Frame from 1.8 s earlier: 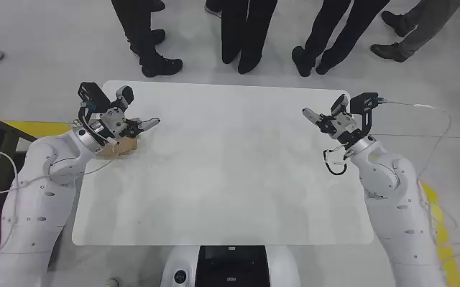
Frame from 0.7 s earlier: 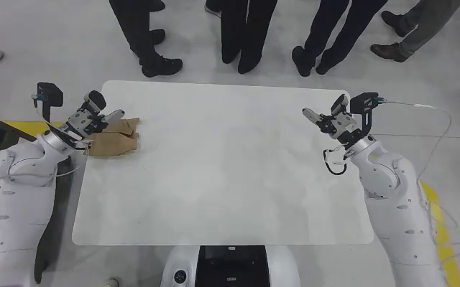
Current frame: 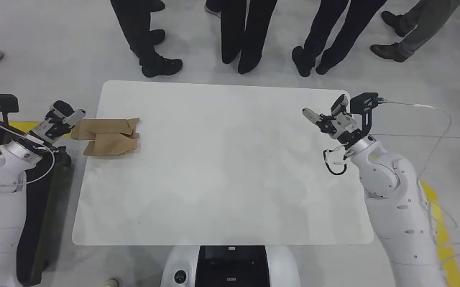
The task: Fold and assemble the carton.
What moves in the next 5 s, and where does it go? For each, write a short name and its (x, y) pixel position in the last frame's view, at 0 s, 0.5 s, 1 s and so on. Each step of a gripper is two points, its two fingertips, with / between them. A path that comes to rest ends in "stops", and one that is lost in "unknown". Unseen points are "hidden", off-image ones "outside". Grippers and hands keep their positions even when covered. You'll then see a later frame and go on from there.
brown cardboard carton: (107, 136) (107, 136) (107, 136) (107, 136) (107, 136) (108, 135) (104, 124) (99, 109) (119, 109) (150, 117) (163, 120)
robot's left gripper: (68, 105)/(84, 113) (61, 107)/(71, 105) (47, 124)/(34, 103) (58, 136)/(53, 112) (74, 146)/(72, 121) (82, 136)/(80, 119) (77, 118)/(76, 114) (63, 97)/(62, 97) (85, 86)/(85, 86) (124, 89)/(124, 89) (138, 91)/(138, 91)

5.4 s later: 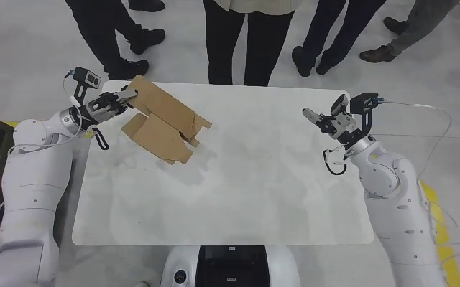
brown cardboard carton: (164, 121) (164, 121) (164, 121) (167, 119) (172, 117) (177, 113) (185, 114) (193, 115) (198, 115) (201, 116) (203, 116)
robot's left gripper: (138, 91)/(138, 91) (138, 91)/(138, 91) (138, 91)/(138, 91) (138, 91)/(138, 91) (144, 89)/(144, 89) (148, 86)/(148, 86) (161, 87)/(161, 87) (162, 87)/(162, 87) (175, 89)/(175, 88) (174, 89)/(174, 89) (179, 93)/(179, 92)
robot's right gripper: (302, 112)/(334, 98) (302, 112)/(334, 98) (302, 112)/(334, 98) (302, 112)/(334, 98) (297, 116)/(323, 104) (274, 130)/(281, 129) (267, 131)/(263, 137) (266, 132)/(261, 139) (236, 146)/(226, 153) (236, 138)/(221, 146) (238, 128)/(218, 139)

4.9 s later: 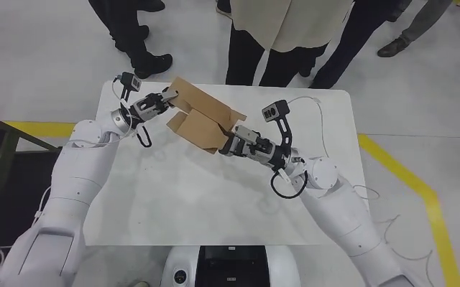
brown cardboard carton: (203, 116) (203, 117) (202, 118) (203, 121) (204, 126) (202, 131) (200, 134) (198, 140) (196, 141) (190, 146) (181, 142)
robot's left gripper: (178, 92)/(178, 92) (177, 91)/(177, 90) (175, 92)/(175, 92) (173, 94)/(173, 94) (161, 98)/(144, 85) (164, 115)/(146, 101) (168, 128)/(145, 110) (173, 130)/(153, 113) (179, 137)/(161, 119) (181, 146)/(159, 126) (181, 141)/(159, 125)
robot's right gripper: (239, 129)/(218, 140) (225, 132)/(214, 142) (212, 139)/(211, 142) (211, 143)/(211, 143) (212, 140)/(212, 141) (210, 148)/(210, 148) (211, 145)/(211, 145) (208, 151)/(208, 151) (208, 147)/(208, 148) (204, 152)/(204, 152) (204, 151)/(204, 151)

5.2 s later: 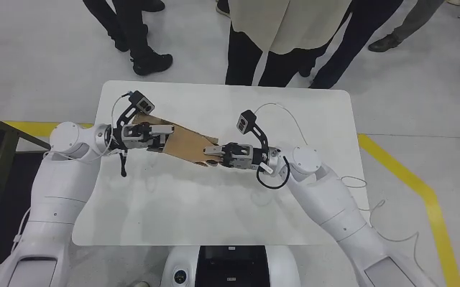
robot's left gripper: (182, 137)/(172, 128) (186, 134)/(185, 133) (183, 145)/(178, 138) (178, 145)/(176, 142) (178, 147)/(178, 147) (175, 139)/(174, 138) (181, 141)/(181, 141) (186, 142)/(186, 142) (185, 140)/(185, 140) (180, 137)/(180, 137) (182, 141)/(182, 140)
robot's right gripper: (204, 151)/(204, 151) (203, 151)/(203, 151) (202, 151)/(202, 151) (199, 155)/(199, 155) (200, 151)/(200, 152) (217, 133)/(209, 153) (222, 128)/(208, 149) (210, 127)/(198, 147) (211, 124)/(198, 142) (224, 122)/(209, 140) (218, 125)/(203, 143)

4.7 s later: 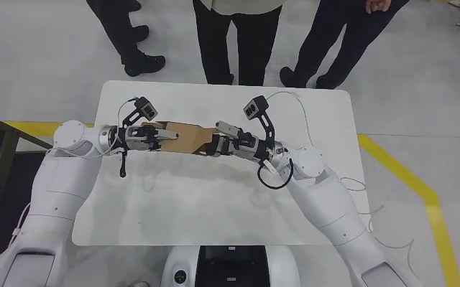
brown cardboard carton: (178, 138) (183, 143) (187, 151) (187, 152) (188, 154) (183, 146) (181, 134) (183, 131) (185, 130) (185, 129) (185, 126)
robot's left gripper: (179, 136)/(179, 136) (183, 143)/(183, 142) (186, 150)/(186, 150) (190, 159)/(190, 159) (190, 159)/(190, 159) (179, 143)/(179, 143) (176, 130)/(176, 130) (180, 125)/(179, 125) (183, 128)/(183, 128) (183, 124)/(183, 124) (182, 120)/(181, 120)
robot's right gripper: (220, 125)/(205, 143) (222, 121)/(206, 138) (225, 120)/(210, 136) (225, 121)/(209, 136) (220, 123)/(206, 138) (234, 114)/(217, 129) (222, 129)/(204, 143) (219, 133)/(201, 146) (228, 119)/(209, 133) (219, 127)/(201, 140) (209, 136)/(193, 149)

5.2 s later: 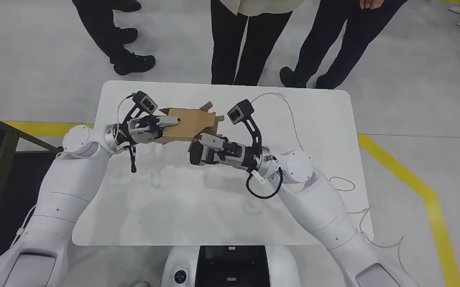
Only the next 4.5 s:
brown cardboard carton: (185, 126) (182, 127) (173, 126) (171, 126) (172, 126) (172, 125) (171, 125) (171, 126) (172, 127) (173, 133)
robot's left gripper: (181, 120)/(181, 120) (179, 123)/(178, 122) (168, 121)/(168, 121) (167, 122)/(166, 121) (163, 118)/(162, 117) (166, 117)/(166, 116) (169, 117)/(168, 117) (169, 115)/(169, 114) (170, 113)/(170, 113) (173, 121)/(172, 120)
robot's right gripper: (203, 138)/(189, 151) (197, 136)/(184, 150) (223, 130)/(208, 145) (227, 126)/(217, 144) (219, 128)/(211, 147) (206, 133)/(202, 150) (199, 137)/(197, 153) (193, 142)/(193, 157) (189, 143)/(191, 156) (211, 122)/(204, 137)

